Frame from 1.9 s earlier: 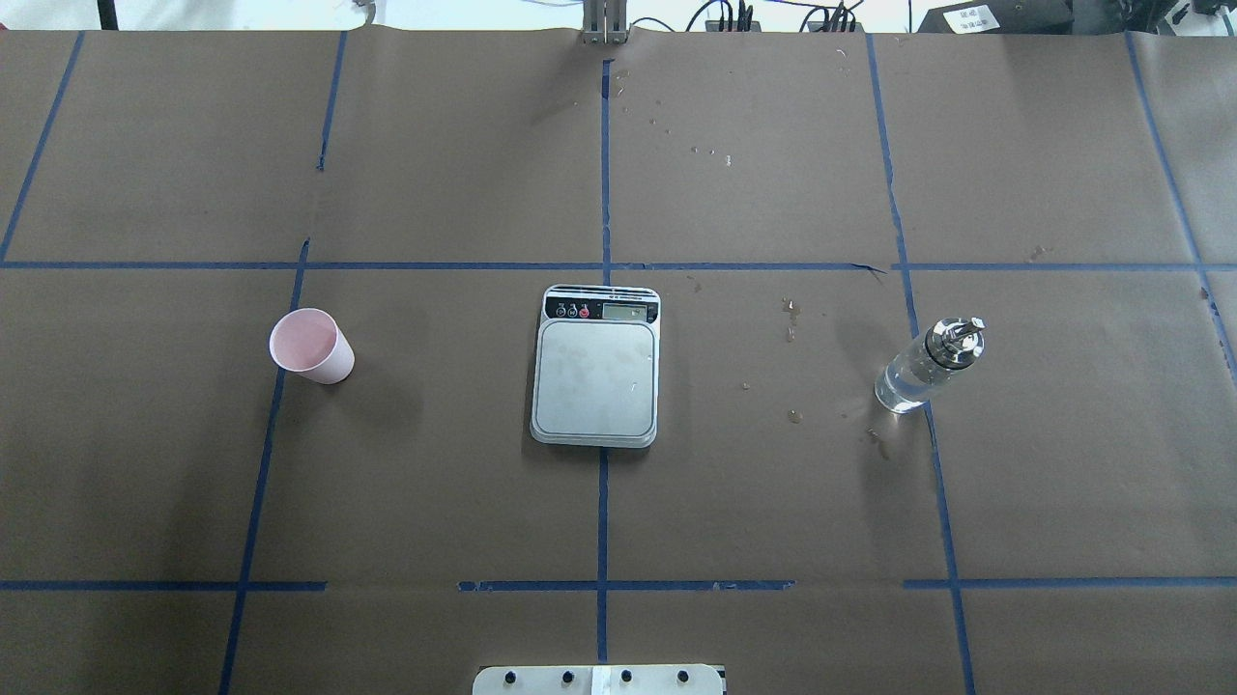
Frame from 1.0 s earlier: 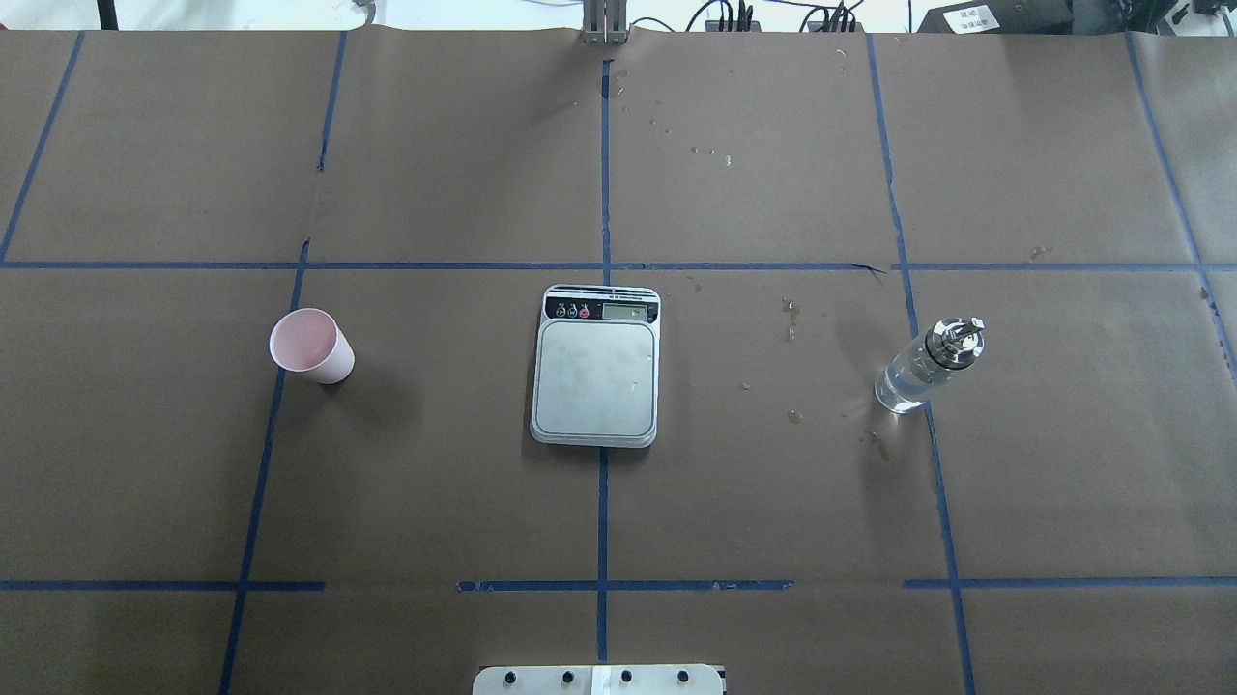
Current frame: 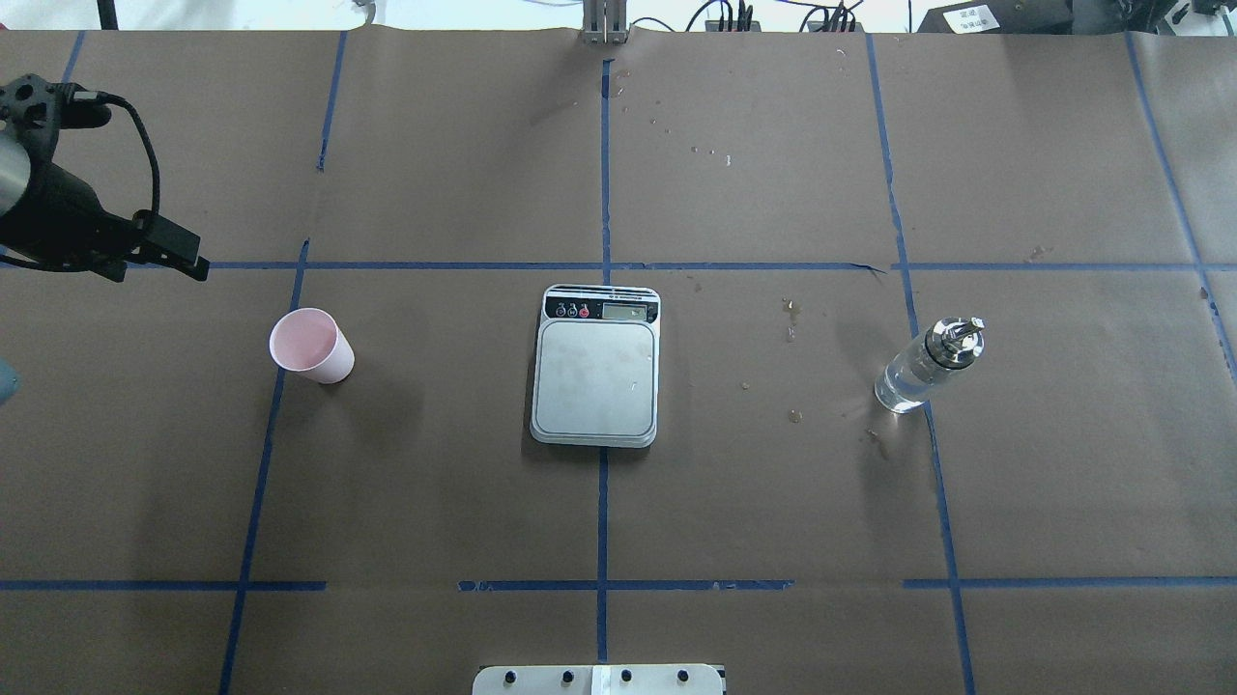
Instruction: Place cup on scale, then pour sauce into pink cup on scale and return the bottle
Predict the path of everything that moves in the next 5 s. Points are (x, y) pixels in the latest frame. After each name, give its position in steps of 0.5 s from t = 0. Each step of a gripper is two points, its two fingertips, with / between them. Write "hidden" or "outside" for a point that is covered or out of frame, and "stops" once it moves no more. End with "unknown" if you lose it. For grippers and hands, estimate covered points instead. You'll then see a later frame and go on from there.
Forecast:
pink cup: (311, 346) (311, 346) (311, 346) (311, 346) (311, 346) (311, 346) (319, 339) (379, 311) (517, 312) (582, 326) (587, 338)
robot's left gripper: (126, 272)/(203, 272) (203, 310)/(280, 302) (220, 330)/(297, 322) (224, 332)/(299, 324) (238, 344)/(312, 337) (261, 351)/(305, 347) (289, 346)/(292, 345) (340, 317)/(343, 317) (489, 325)/(491, 324) (553, 337)/(556, 336) (564, 351)/(566, 350)

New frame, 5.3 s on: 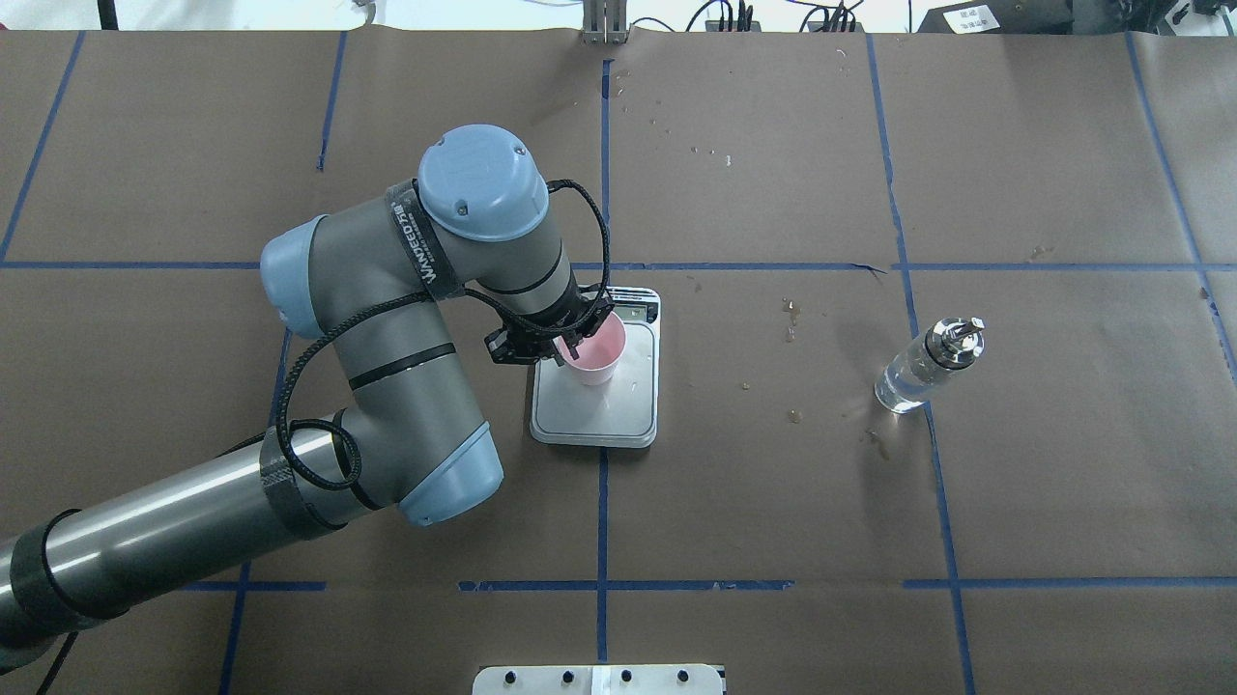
robot's left gripper: (562, 355)/(567, 352) (519, 346)/(585, 318) (407, 272)/(492, 245) (267, 195)/(361, 180) (193, 154)/(291, 146) (168, 163)/(266, 159) (60, 168)/(160, 186) (24, 163)/(125, 185) stops
robot's right gripper: outside outside outside (1114, 257)/(1203, 277) (988, 334)/(1077, 346) (926, 379)/(1014, 382) (913, 374)/(992, 370) (909, 379)/(985, 372) (881, 377)/(955, 370) stops

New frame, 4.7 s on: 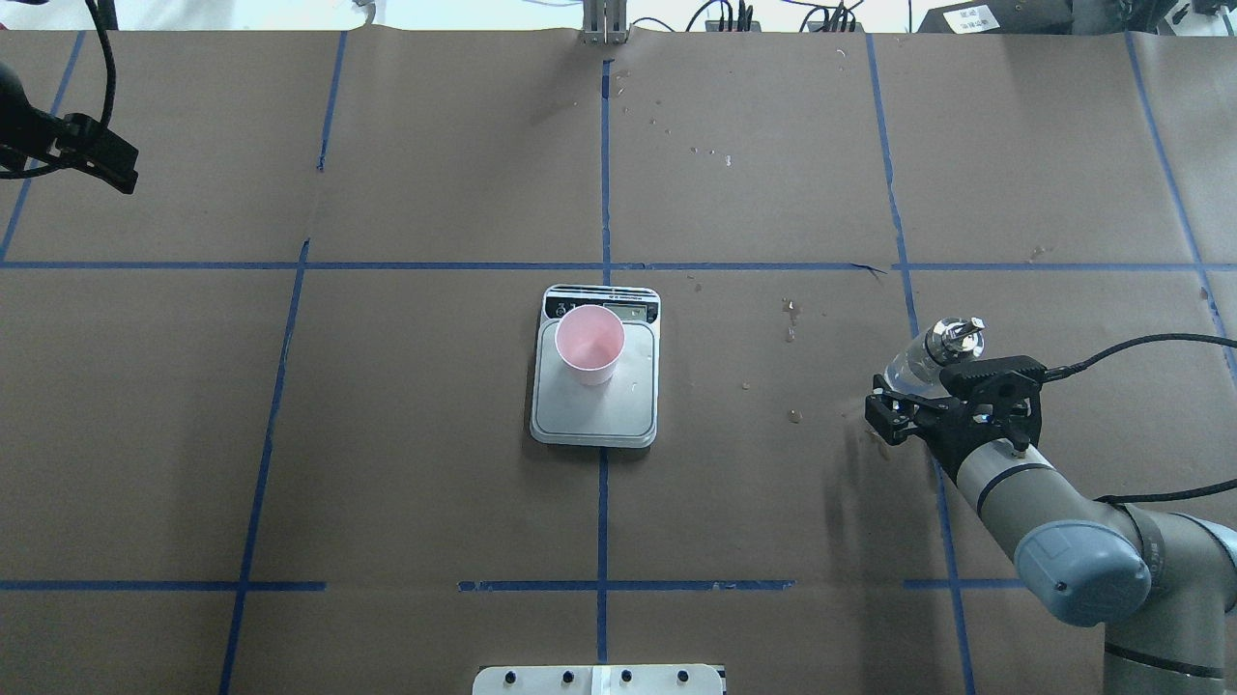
clear glass bottle with metal spout: (928, 367) (928, 367) (926, 365) (920, 356) (912, 335) (905, 314) (867, 282) (819, 245) (789, 227) (775, 224) (762, 234)
robot's left gripper: (25, 163)/(126, 183) (25, 161)/(126, 182) (25, 160)/(127, 181) (27, 160)/(129, 180) (32, 161)/(134, 179) (31, 162)/(133, 180) (13, 160)/(115, 181) outside outside outside outside
robot's right gripper: (878, 379)/(951, 370) (881, 379)/(955, 369) (881, 372)/(954, 363) (869, 363)/(935, 354) (877, 347)/(928, 340) (871, 320)/(925, 311) (836, 292)/(892, 276) (794, 254)/(851, 227) (777, 236)/(828, 199) (777, 229)/(820, 188) (779, 239)/(814, 198)

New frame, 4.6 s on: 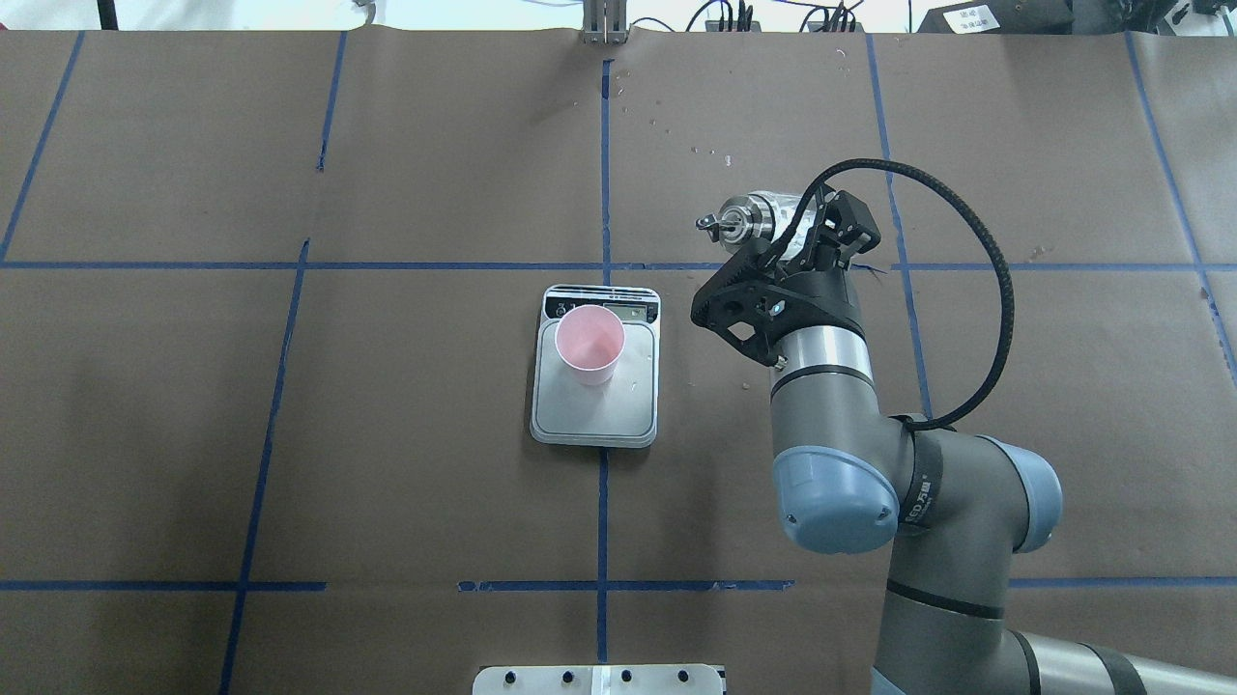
clear glass bottle with metal spout: (773, 224) (761, 236) (748, 248) (736, 256) (728, 254) (726, 251) (728, 244) (730, 237) (721, 230) (722, 238) (721, 246)
robot's right gripper: (778, 230)/(820, 189) (778, 239)/(811, 199) (757, 251)/(783, 214) (736, 255)/(756, 221) (737, 248)/(747, 214) (740, 245)/(739, 211) (745, 232)/(736, 201) (751, 222)/(733, 192) (740, 215)/(723, 184) (736, 227)/(731, 194) (733, 237)/(740, 204)

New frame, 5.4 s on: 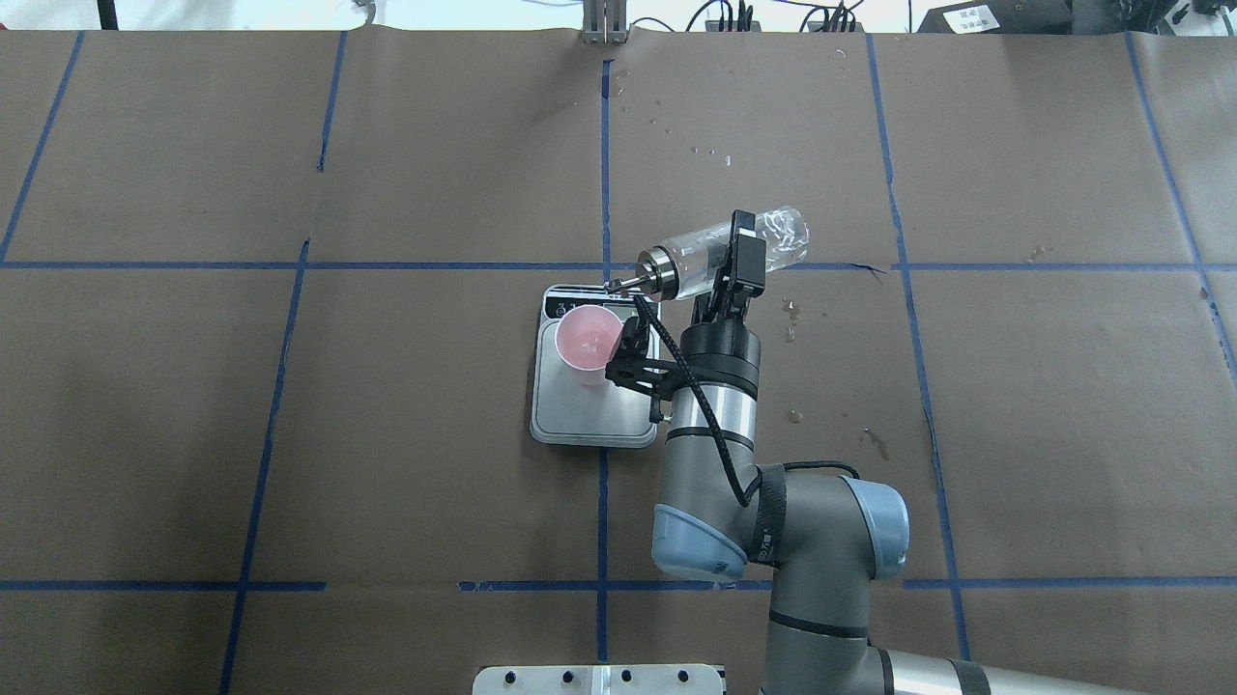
clear glass bottle with metal spout: (717, 255) (717, 265) (743, 273) (822, 278) (868, 279) (913, 280) (941, 286) (949, 286) (946, 294) (944, 301) (941, 309)
robot's right gripper: (722, 246)/(742, 214) (711, 258)/(750, 228) (721, 267)/(776, 243) (786, 270)/(843, 258) (839, 272)/(894, 269) (879, 276)/(931, 282) (909, 281)/(960, 291) (913, 279)/(964, 290) (904, 293)/(955, 303) stops

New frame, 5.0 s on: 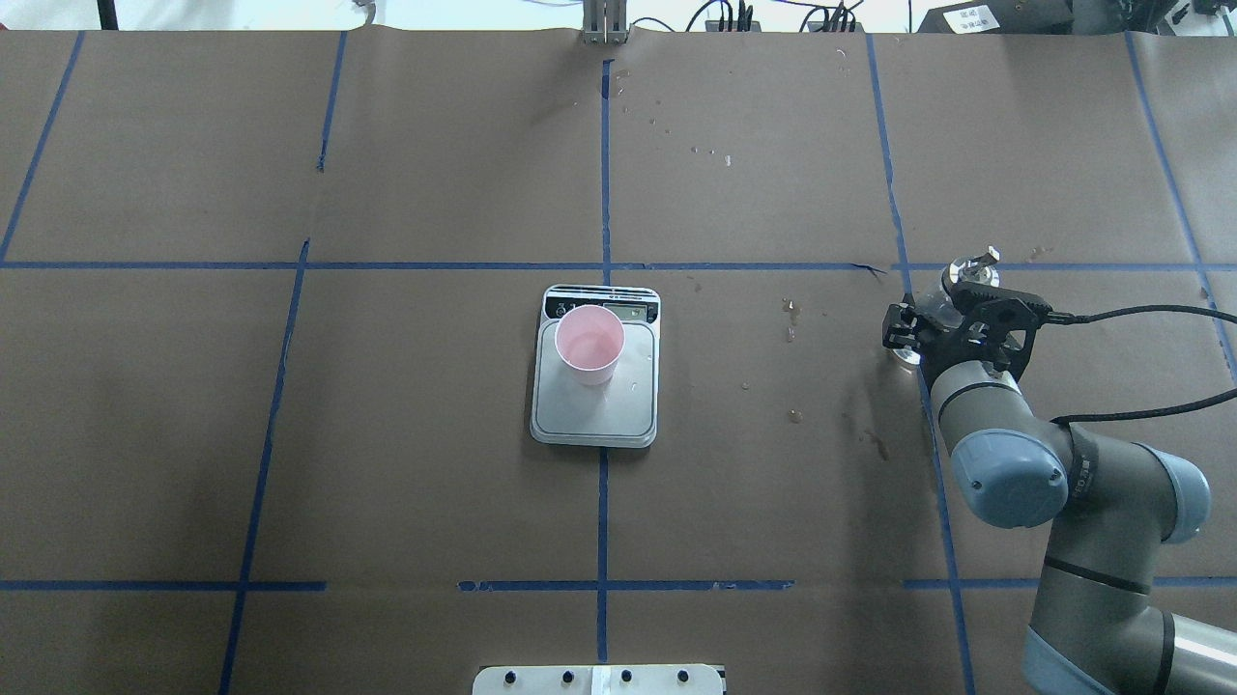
robot's right gripper: (909, 300)/(959, 309) (902, 300)/(969, 313) (905, 311)/(978, 324) (914, 335)/(989, 348) (911, 379)/(990, 393) (885, 443)/(974, 460) (881, 443)/(985, 463) (971, 308)/(1079, 302) (1149, 206)/outside outside outside

